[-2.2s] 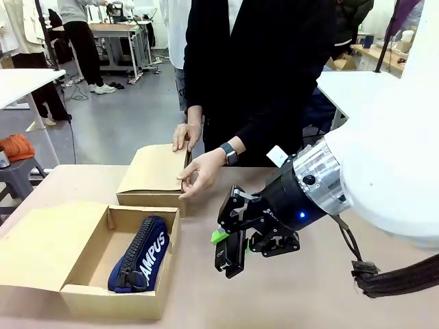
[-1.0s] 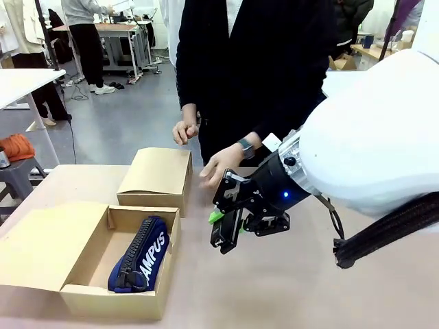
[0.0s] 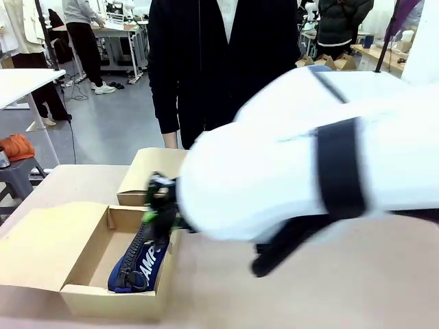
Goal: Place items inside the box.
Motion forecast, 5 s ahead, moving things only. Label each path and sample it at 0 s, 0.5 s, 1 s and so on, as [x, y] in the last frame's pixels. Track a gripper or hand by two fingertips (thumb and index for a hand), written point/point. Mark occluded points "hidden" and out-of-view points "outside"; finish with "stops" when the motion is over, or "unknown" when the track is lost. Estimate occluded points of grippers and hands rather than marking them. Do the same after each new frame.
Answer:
black stapler: [161, 227] [122, 240] [97, 242] [105, 250] [112, 254] [115, 256] stops
hand on the left: [176, 164]/[173, 172] outside outside outside outside [204, 166]/[200, 175] stops
robot's right gripper: [167, 231]/[149, 220] [133, 244]/[115, 237] [102, 245]/[82, 239] [116, 242]/[78, 231] [119, 239]/[77, 226] [136, 221]/[94, 202] [219, 158]/[189, 117] [337, 177]/[330, 128] [415, 210]/[419, 162] [420, 231]/[422, 187] [419, 226]/[422, 181]

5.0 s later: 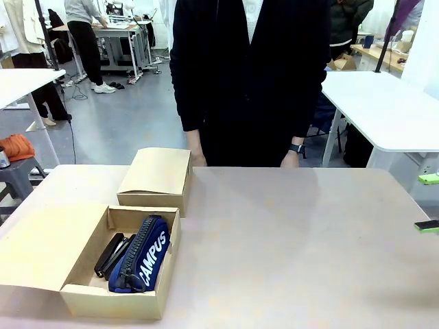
black stapler: [115, 256] [115, 256] [115, 256] [115, 256] [115, 256] [115, 256] [115, 256] [115, 256] [129, 257] stops
blue CAMPUS pencil case: [140, 256] [140, 256] [140, 256] [140, 256] [140, 256] [140, 256] [140, 256] [140, 256] [156, 256] stops
cardboard box with hinged lid: [94, 258] [94, 258] [94, 258] [94, 258] [94, 258] [94, 258] [94, 258] [94, 258] [102, 252] [107, 246] [129, 249]
hand on the left: [206, 167]/[201, 175] [206, 167]/[201, 175] [207, 167]/[202, 175] [209, 167]/[205, 175] [212, 167]/[207, 175] [215, 167]/[210, 175] stops
hand on the right: [281, 168]/[285, 177] [281, 168]/[285, 177] [281, 168]/[286, 177] [283, 168]/[288, 177] [286, 168]/[290, 177] [289, 169]/[293, 178] [291, 168]/[295, 177] [292, 168]/[297, 177] stops
robot's left gripper: outside outside [36, 144]/[44, 151] [53, 169]/[52, 142] [59, 171]/[58, 145] [7, 207]/[23, 177] outside [1, 256]/[23, 228] [12, 235]/[37, 208] [11, 223]/[42, 191] [73, 230]/[99, 198]

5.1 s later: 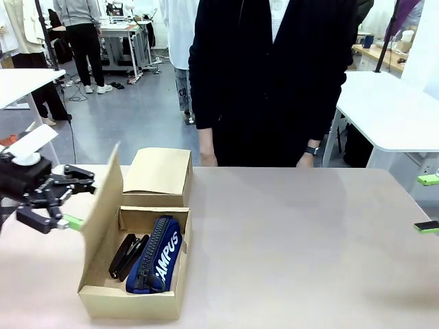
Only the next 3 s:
cardboard box with hinged lid: [133, 250] [136, 254] [136, 256] stops
hand on the right: [296, 169]/[300, 178] [287, 169]/[291, 178] stops
robot's left gripper: [86, 228]/[109, 197] [104, 235]/[124, 205] [120, 237]/[134, 209] [128, 250]/[141, 223] [124, 247]/[138, 220] [15, 242]/[49, 221] [15, 194]/[20, 206]

